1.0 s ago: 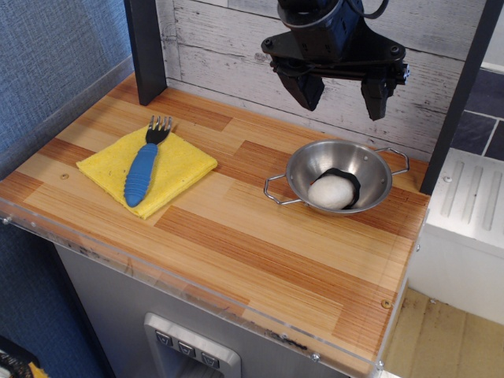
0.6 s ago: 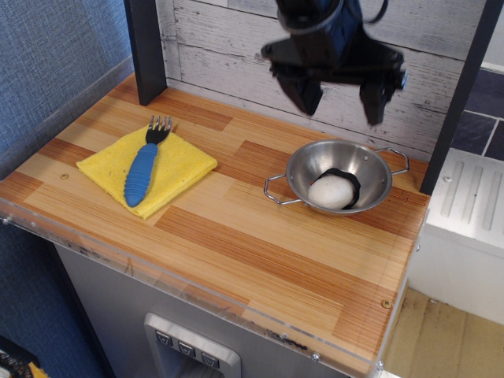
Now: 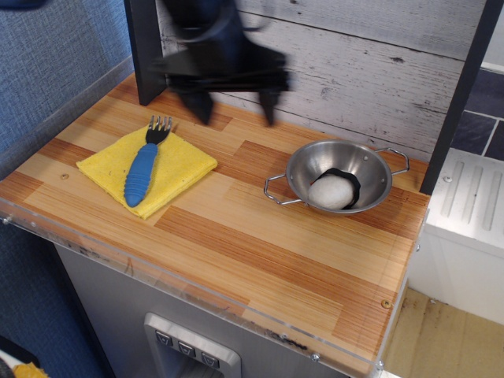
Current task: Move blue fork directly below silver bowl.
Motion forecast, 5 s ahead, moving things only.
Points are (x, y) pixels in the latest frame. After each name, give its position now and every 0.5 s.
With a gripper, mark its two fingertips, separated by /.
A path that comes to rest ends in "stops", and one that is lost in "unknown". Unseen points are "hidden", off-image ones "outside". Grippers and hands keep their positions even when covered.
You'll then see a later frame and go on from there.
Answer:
blue-handled fork: (145, 162) (145, 162) (145, 162) (145, 162) (144, 162) (145, 156) (148, 148) (162, 123) (183, 135) (296, 147) (354, 179)
black robot gripper: (205, 124)/(270, 125) (157, 147)/(216, 147) (109, 170)/(161, 169) (107, 177)/(154, 178) (109, 187)/(150, 188) (122, 182)/(152, 185) (126, 174)/(156, 177) (138, 152)/(168, 156) (176, 166)/(207, 164) (298, 183)/(324, 173) (377, 226)/(396, 209)

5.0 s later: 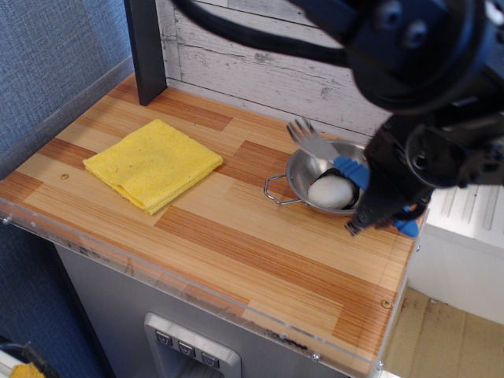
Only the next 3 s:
blue-handled fork: (354, 179) (325, 198) (309, 233) (313, 245) stops
black robot gripper: (377, 226)/(396, 209) (348, 238)/(365, 219) (327, 265)/(343, 245) (328, 273)/(343, 251) (322, 283)/(348, 246) (319, 256)/(351, 214) (324, 208)/(358, 171)

